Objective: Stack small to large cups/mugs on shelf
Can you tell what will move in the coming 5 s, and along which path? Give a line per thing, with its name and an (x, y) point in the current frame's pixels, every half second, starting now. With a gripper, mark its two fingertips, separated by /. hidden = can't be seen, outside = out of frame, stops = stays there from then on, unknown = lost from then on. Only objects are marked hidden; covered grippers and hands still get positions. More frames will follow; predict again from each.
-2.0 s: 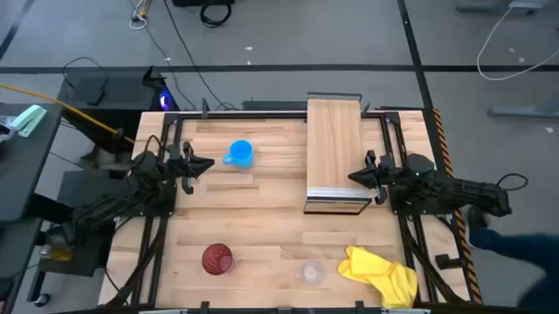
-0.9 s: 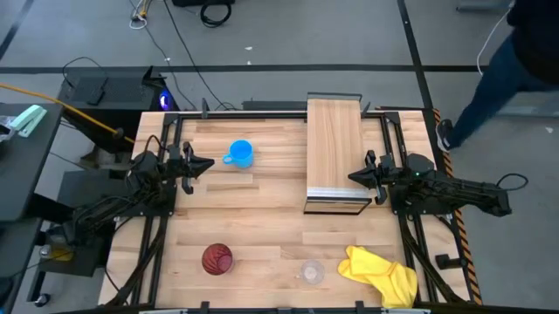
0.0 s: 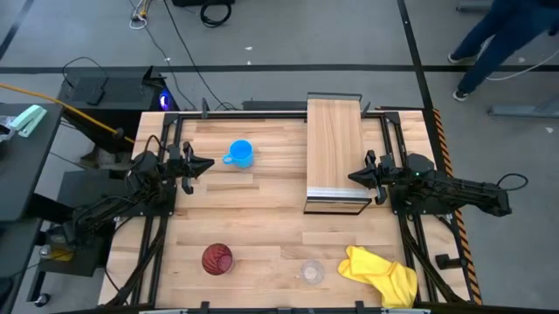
robot's left gripper: (215, 161)/(215, 162) (213, 157)/(212, 158) (202, 138)/(202, 138) (177, 127)/(177, 127) (175, 129)/(174, 130) (186, 135)/(186, 136) (189, 137)/(189, 138) (193, 141)/(193, 142) stops
robot's right gripper: (348, 176)/(348, 175) (348, 174)/(348, 174) (364, 159)/(364, 158) (432, 129)/(431, 128) (398, 115)/(397, 114) (399, 126)/(402, 126) (378, 152)/(381, 151) (374, 163)/(377, 163) (366, 157)/(368, 157) (369, 151)/(372, 151) (371, 165)/(373, 165)

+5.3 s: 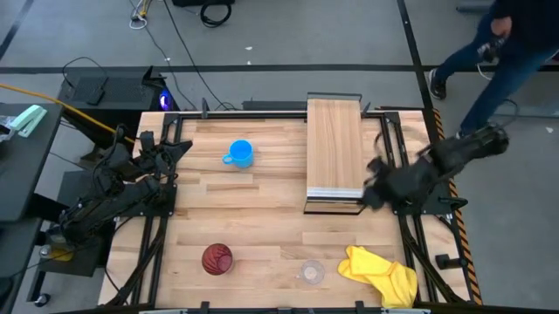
robot's left gripper: (193, 142)/(193, 143) (194, 144)/(195, 145) (197, 151)/(197, 152) (198, 153)/(198, 154) (198, 153)/(198, 155) (198, 155)/(198, 156) (198, 155)/(199, 156) stops
robot's right gripper: (356, 207)/(358, 206) (345, 261)/(347, 259) (322, 264)/(324, 263) (325, 263)/(328, 261) (322, 270)/(324, 269) (315, 263)/(317, 262) (305, 259)/(306, 257) (325, 273)/(326, 272) (321, 268)/(326, 265) stops

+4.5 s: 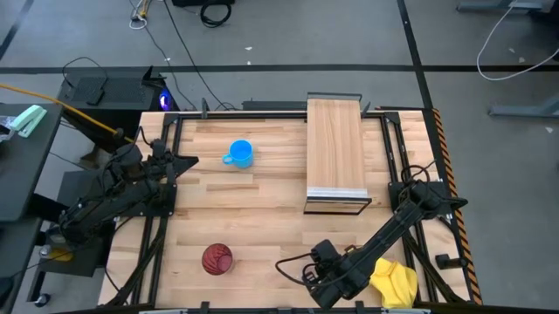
clear plastic cup: (311, 273) (311, 273) (308, 268) (311, 252) (314, 203) (317, 168) (326, 172) (335, 176) (340, 178) stops
robot's right gripper: (322, 269)/(327, 267) (320, 270)/(324, 268) (319, 264)/(319, 264) (323, 248)/(323, 248) (329, 196)/(329, 196) (336, 143)/(336, 143) (356, 166)/(356, 166) (355, 174)/(355, 174) (354, 175)/(356, 175) (353, 174)/(357, 173) (349, 168)/(353, 167)

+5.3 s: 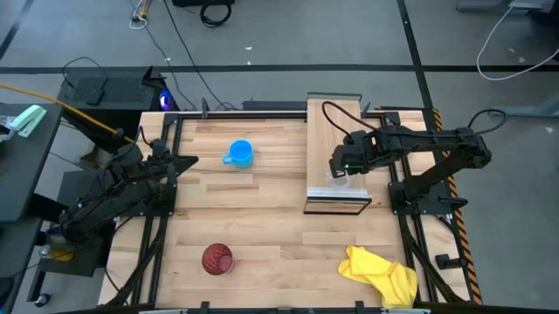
blue mug: (240, 154) (240, 154) (240, 154) (240, 154) (240, 154) (240, 154) (240, 154) (240, 154) (242, 155) (252, 160) (265, 166)
robot's left gripper: (199, 158)/(199, 159) (199, 158)/(199, 159) (199, 158)/(199, 159) (202, 147)/(202, 148) (224, 140)/(225, 141) (230, 156)/(232, 156) (233, 138)/(237, 140) (230, 144)/(235, 146) (233, 145)/(237, 147) (247, 149)/(248, 150) (264, 157)/(264, 157)
robot's right gripper: (348, 168)/(352, 167) (349, 168)/(352, 168) (354, 165)/(358, 164) (366, 162)/(369, 162) (371, 157)/(374, 157) (372, 154)/(374, 153) stops

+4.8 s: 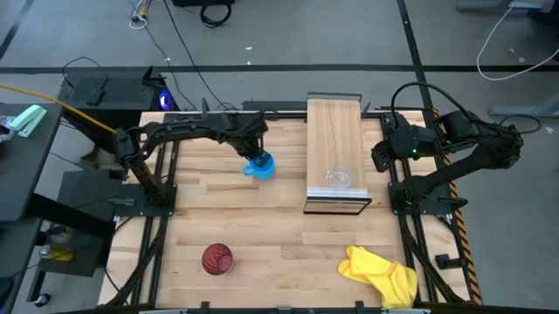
blue mug: (261, 167) (272, 164) (282, 152) (291, 141) (303, 137) (289, 142) (286, 150) (280, 166) (280, 201) (292, 242) (298, 259)
robot's left gripper: (256, 156)/(257, 157) (266, 154)/(266, 154) (274, 153)/(275, 153) (283, 129)/(283, 129) (295, 126)/(295, 127) (283, 131)/(283, 131) (281, 138)/(281, 138) (274, 151)/(274, 151) (276, 188)/(276, 188) (289, 232)/(289, 233) (300, 240)/(300, 240)
robot's right gripper: (372, 152)/(375, 150) (371, 152)/(374, 150) (370, 152)/(373, 150) (370, 148)/(373, 146) (364, 136)/(367, 134) (348, 134)/(351, 132) (320, 143)/(322, 141) (337, 159)/(339, 157) (368, 204)/(369, 201) (377, 259)/(379, 256) (351, 273)/(354, 271)

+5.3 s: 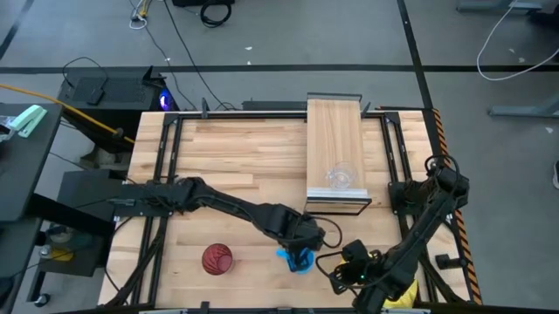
robot's left gripper: (297, 244)/(297, 244) (300, 248)/(300, 248) (304, 245)/(304, 247) (302, 245)/(304, 251) (286, 236)/(287, 243) (274, 210)/(275, 216) (254, 165)/(256, 171) (218, 161)/(221, 164) (213, 177)/(215, 180) (223, 176)/(225, 178) (223, 176)/(225, 178)
robot's right gripper: (340, 270)/(343, 269) (339, 270)/(342, 268) (340, 269)/(343, 267) (339, 268)/(342, 267) (334, 272)/(336, 271) (329, 268)/(331, 267) (328, 268)/(330, 266) (318, 253)/(320, 252) (315, 247)/(316, 246) (329, 250)/(331, 249) (315, 259)/(320, 256)

